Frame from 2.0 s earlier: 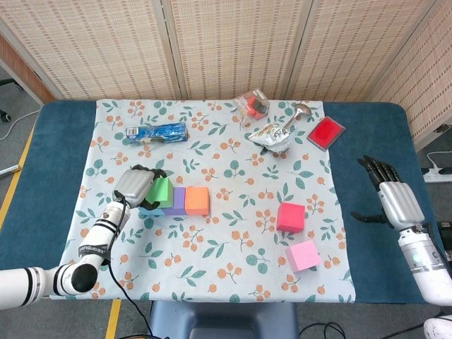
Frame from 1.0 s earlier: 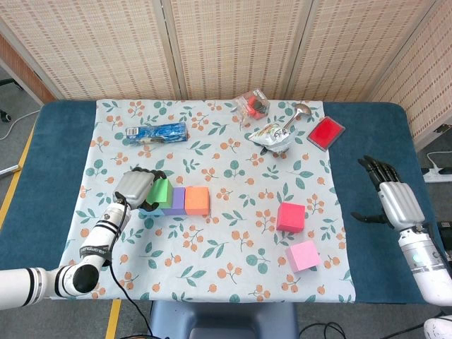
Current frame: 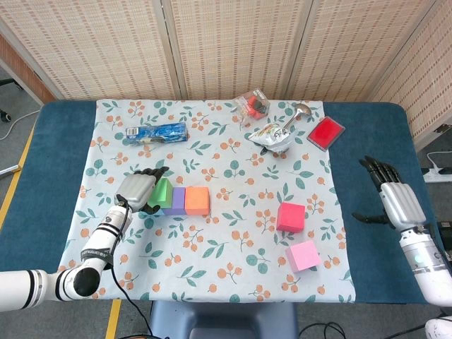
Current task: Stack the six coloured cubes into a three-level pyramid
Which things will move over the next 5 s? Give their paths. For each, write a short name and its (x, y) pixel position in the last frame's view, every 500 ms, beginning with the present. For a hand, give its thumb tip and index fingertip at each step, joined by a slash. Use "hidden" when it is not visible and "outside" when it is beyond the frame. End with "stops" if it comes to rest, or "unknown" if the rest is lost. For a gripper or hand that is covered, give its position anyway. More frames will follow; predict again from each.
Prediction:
red cube: (290, 218) (290, 218) (290, 218) (290, 218) (289, 216) (268, 203) (225, 193) (193, 192) (186, 192) stops
left robot hand: (159, 207)/(168, 168) (143, 207)/(150, 167) (107, 208)/(110, 170) (92, 216)/(94, 179) (90, 220)/(92, 185) (83, 221)/(84, 187) (79, 230)/(82, 197) (79, 241)/(82, 208) stops
right robot hand: (353, 215)/(359, 160) (342, 220)/(344, 168) (314, 228)/(308, 181) (299, 232)/(292, 189) (295, 229)/(289, 197) (274, 215)/(267, 187) (233, 204)/(222, 175) (200, 203)/(188, 175) (193, 203)/(182, 176) stops

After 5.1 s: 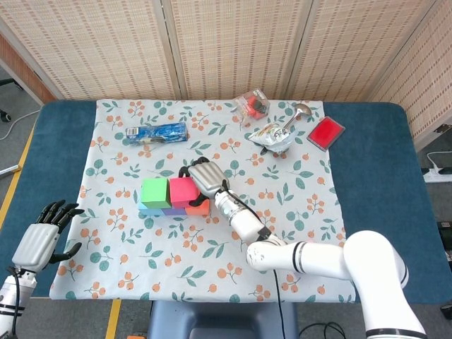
left robot hand: (81, 244)/(84, 211) (81, 244)/(84, 211) (81, 244)/(84, 212) (81, 244)/(85, 211) (82, 244)/(85, 211) (84, 243)/(88, 210) (89, 239)/(95, 206) (88, 241)/(92, 208) (85, 245)/(89, 211) stops
right robot hand: (190, 203)/(180, 177) (189, 203)/(179, 176) (188, 203)/(179, 177) (188, 204)/(179, 177) (189, 204)/(177, 172) (189, 204)/(174, 165) (193, 201)/(178, 160) (204, 187)/(194, 145) (190, 195)/(185, 154) (186, 200)/(182, 161) (186, 203)/(182, 163)

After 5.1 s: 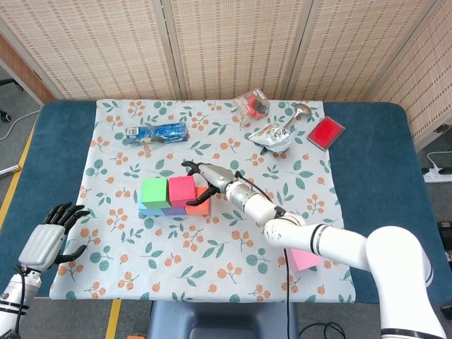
left robot hand: (85, 246)/(90, 213) (86, 245)/(91, 212) (91, 242)/(98, 208) (106, 235)/(117, 200) (124, 232)/(137, 198) (131, 231)/(145, 198) (129, 232)/(143, 199) (115, 230)/(127, 195) (92, 228)/(95, 192) (81, 231)/(81, 194) (82, 232)/(82, 195)
right robot hand: (186, 203)/(182, 164) (187, 206)/(182, 167) (191, 201)/(186, 161) (198, 193)/(194, 151) (201, 190)/(198, 149) (198, 191)/(195, 151) (196, 194)/(193, 153) (216, 202)/(210, 159) (259, 226)/(247, 180) (302, 257)/(286, 211) (315, 273)/(296, 232)

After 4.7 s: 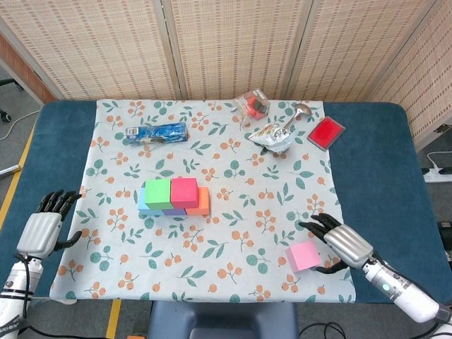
pink cube: (303, 256) (303, 256) (287, 239) (232, 196) (186, 183) (171, 184) (162, 184) (162, 184) (162, 184) (162, 183) (166, 185)
left robot hand: (81, 232)/(81, 196) (83, 231)/(83, 194) (81, 232)/(81, 196) (87, 235)/(91, 199) (90, 235)/(95, 199) (90, 236)/(94, 200) (90, 236)/(93, 200) stops
right robot hand: (316, 268)/(299, 224) (314, 275)/(294, 238) (295, 250)/(278, 225) (239, 207)/(224, 179) (191, 194)/(177, 163) (177, 194)/(159, 157) (170, 197)/(149, 154) (172, 197)/(149, 157) (171, 194)/(149, 163) (170, 194)/(153, 166) (172, 196)/(158, 167)

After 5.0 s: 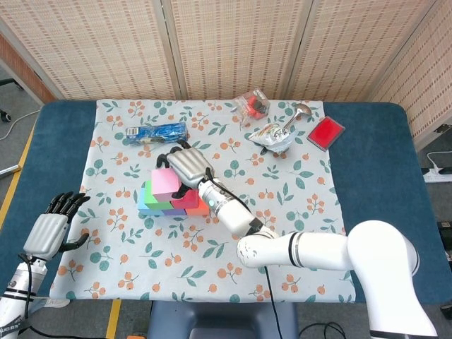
left robot hand: (88, 234)/(90, 198) (88, 234)/(90, 198) (87, 234)/(88, 198) (86, 234)/(87, 198) (86, 235)/(87, 199) (86, 235)/(88, 199) (86, 235)/(88, 199) (87, 235)/(89, 198) (92, 234)/(97, 199) (114, 231)/(125, 197) (126, 231)/(141, 198)
right robot hand: (172, 196)/(158, 167) (173, 196)/(160, 166) (173, 196)/(162, 168) (171, 195)/(162, 169) (170, 196)/(162, 170) (171, 196)/(162, 172) (171, 198)/(161, 169) (172, 198)/(155, 154) (188, 187)/(173, 138) (209, 185)/(202, 139) (206, 191)/(199, 147)

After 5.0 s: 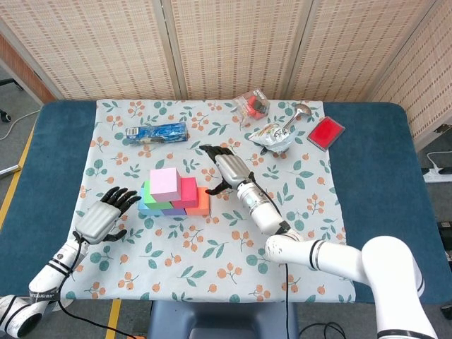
left robot hand: (126, 231)/(141, 198) (127, 229)/(143, 197) (128, 228)/(143, 196) (130, 227)/(143, 196) (129, 227)/(144, 195) (124, 232)/(138, 199) (130, 231)/(142, 199) (121, 231)/(133, 198) (119, 236)/(131, 203) (123, 238)/(133, 206) (129, 238)/(138, 206)
right robot hand: (206, 191)/(199, 147) (200, 194)/(193, 149) (196, 195)/(189, 151) (195, 196)/(187, 152) (196, 197)/(189, 153) (198, 194)/(191, 150) (196, 196)/(188, 153) (207, 196)/(198, 153) (212, 199)/(205, 158) (212, 201)/(205, 161) (208, 202)/(200, 161)

